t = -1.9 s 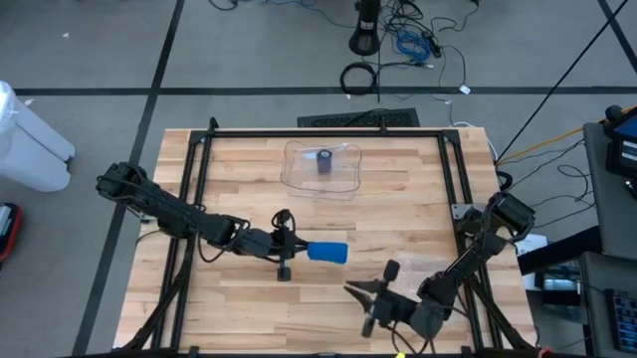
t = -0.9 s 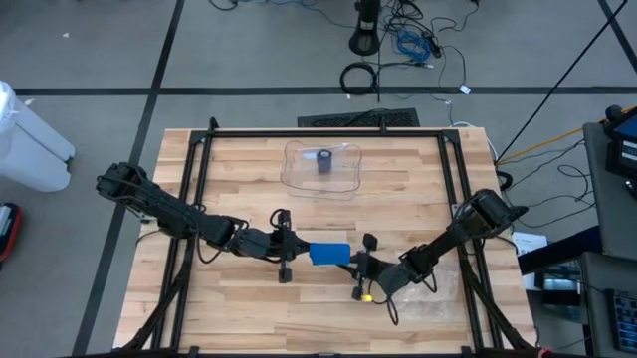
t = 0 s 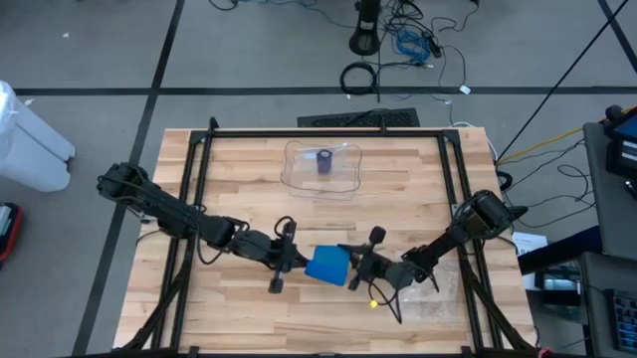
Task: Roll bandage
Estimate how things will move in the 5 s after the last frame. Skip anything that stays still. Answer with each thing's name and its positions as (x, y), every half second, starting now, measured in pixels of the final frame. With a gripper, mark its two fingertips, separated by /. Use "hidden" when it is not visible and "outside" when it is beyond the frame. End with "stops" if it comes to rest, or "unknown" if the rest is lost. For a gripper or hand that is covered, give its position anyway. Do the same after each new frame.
robot's left gripper: (313, 265)/(313, 265) (307, 266)/(307, 266) (307, 261)/(307, 261) (310, 257)/(309, 258) stops
robot's right gripper: (338, 245)/(338, 245) (330, 249)/(330, 249) (324, 268)/(324, 268) (325, 277)/(325, 277) (324, 273)/(324, 273) (332, 280)/(332, 278) (319, 273)/(320, 267) (319, 269)/(320, 262) (320, 262)/(320, 261) (323, 271)/(323, 271) (319, 272)/(319, 272)

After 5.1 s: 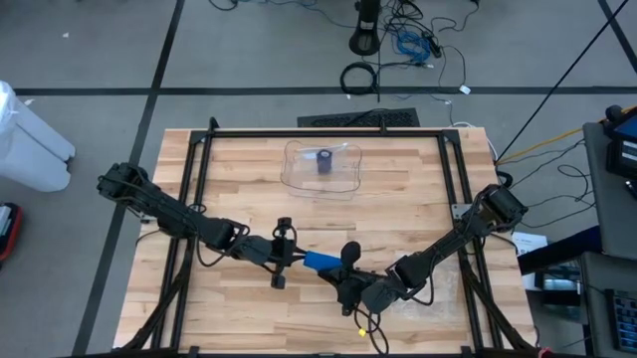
blue bandage: (323, 263) (323, 263) (322, 272) (322, 274) (321, 276) (324, 276) (327, 269) (330, 264) (330, 267) (330, 270) (308, 296)
robot's left gripper: (311, 253)/(311, 254) (311, 254)/(310, 255) (310, 263)/(310, 263) (310, 268)/(310, 268) (311, 264)/(311, 265) (312, 261)/(312, 261) (317, 263)/(317, 263) (305, 233)/(306, 239) (310, 237)/(311, 245) stops
robot's right gripper: (319, 273)/(319, 272) (326, 298)/(325, 287) (349, 292)/(351, 279) (342, 283)/(343, 271) (338, 279)/(340, 268) (338, 279)/(340, 268) (337, 275)/(337, 274) (346, 265)/(346, 265) (361, 250)/(361, 250) (348, 267)/(350, 257) (353, 277)/(355, 264)

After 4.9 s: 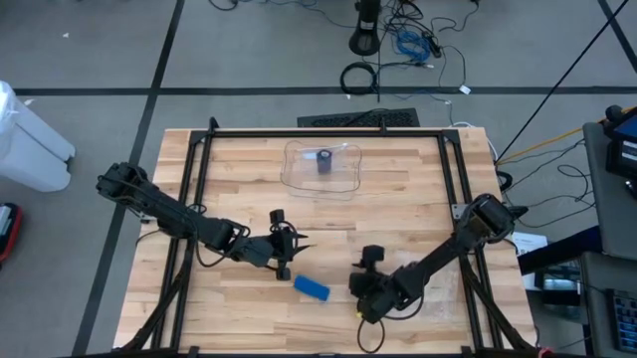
blue bandage: (312, 288) (295, 328) (291, 341) stops
clear plastic bag: (425, 286) (425, 286) (425, 286) (425, 286) (425, 286) (409, 287) (393, 288) (365, 268) (349, 259) stops
robot's left gripper: (308, 236)/(309, 244) (308, 236)/(309, 244) (303, 242)/(303, 250) (290, 247)/(290, 255) (290, 246)/(291, 254) (290, 247)/(291, 255) (294, 244)/(295, 252) (305, 245)/(308, 253) (308, 246)/(310, 254) (312, 248)/(314, 256) (313, 253)/(314, 261)
robot's right gripper: (351, 279)/(353, 265) (378, 267)/(381, 255) (400, 277)/(403, 264) (408, 270)/(411, 257) (417, 258)/(420, 247) (417, 261)/(419, 253) (384, 257)/(384, 257) (342, 247)/(342, 247) (325, 249)/(325, 249) (319, 252)/(319, 252) (319, 252)/(319, 252)

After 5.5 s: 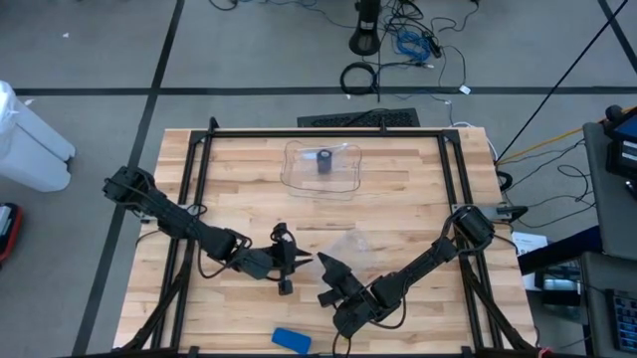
clear plastic bag: (343, 259) (340, 260) (332, 259) (322, 255) (320, 255) (320, 256) (319, 258) (319, 259) stops
robot's left gripper: (312, 253)/(313, 259) (312, 254)/(312, 254) (307, 242)/(307, 242) (301, 247)/(301, 247) (309, 270)/(309, 271) (307, 259)/(308, 277) (307, 257)/(307, 276) (306, 252)/(307, 264) (304, 249)/(304, 249) (305, 257)/(305, 257) (302, 262)/(302, 262)
robot's right gripper: (319, 253)/(319, 253) (318, 256)/(318, 256) (318, 259)/(318, 259) (310, 272)/(310, 272) (313, 275)/(313, 275) (310, 274)/(310, 274) (306, 275)/(306, 275) (306, 277)/(306, 277) (309, 280)/(309, 280) (312, 289)/(312, 286) (311, 331)/(311, 310)

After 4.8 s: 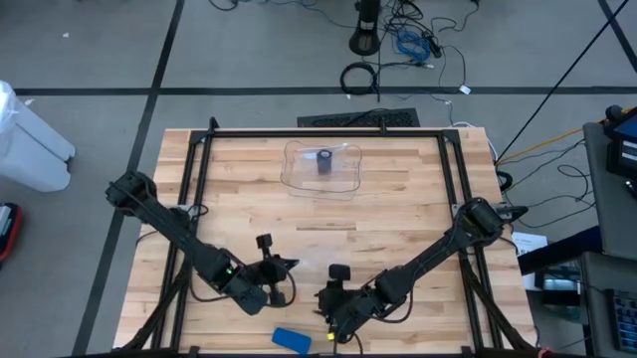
blue bandage: (291, 340) (291, 340) (291, 340) (291, 340) (291, 340) (291, 337) (295, 321) stops
clear plastic bag: (317, 265) (312, 258) (307, 251) stops
robot's right gripper: (313, 309)/(314, 296) (305, 339)/(306, 316) (306, 351)/(304, 328) (307, 356)/(303, 337) outside (297, 346)/(297, 346) (301, 311)/(301, 311) (309, 327)/(307, 320) (305, 336)/(305, 308) (306, 333)/(307, 310) (306, 328)/(307, 316)

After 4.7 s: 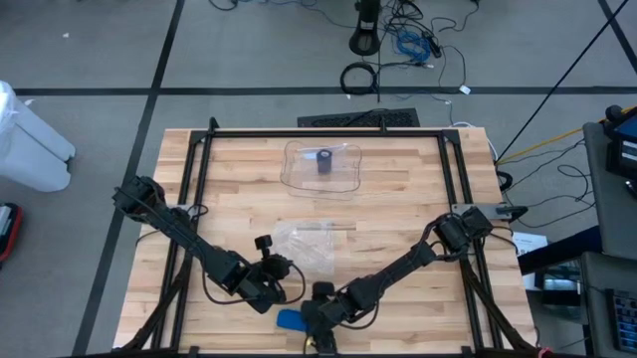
blue bandage: (295, 320) (294, 318) (300, 292) (307, 265) (314, 239) (316, 250) (320, 268) stops
clear plastic bag: (304, 250) (304, 250) (305, 242) (306, 234) (307, 226) (312, 228) (321, 253) (324, 259) stops
robot's left gripper: (293, 261)/(293, 261) (293, 260)/(293, 260) (295, 252)/(295, 252) (301, 248)/(301, 248) (313, 247)/(313, 247) (316, 252)/(316, 252) (315, 268)/(315, 268) (322, 267)/(322, 267) (323, 261)/(323, 261) stops
robot's right gripper: (308, 334)/(308, 315) (307, 325)/(307, 318) (328, 289)/(329, 282) (342, 262)/(345, 256) (327, 249)/(330, 242) (325, 249)/(331, 235) (349, 261)/(352, 247) (362, 295)/(364, 284) (346, 289)/(349, 278) (340, 297)/(341, 285) (334, 281)/(337, 272)

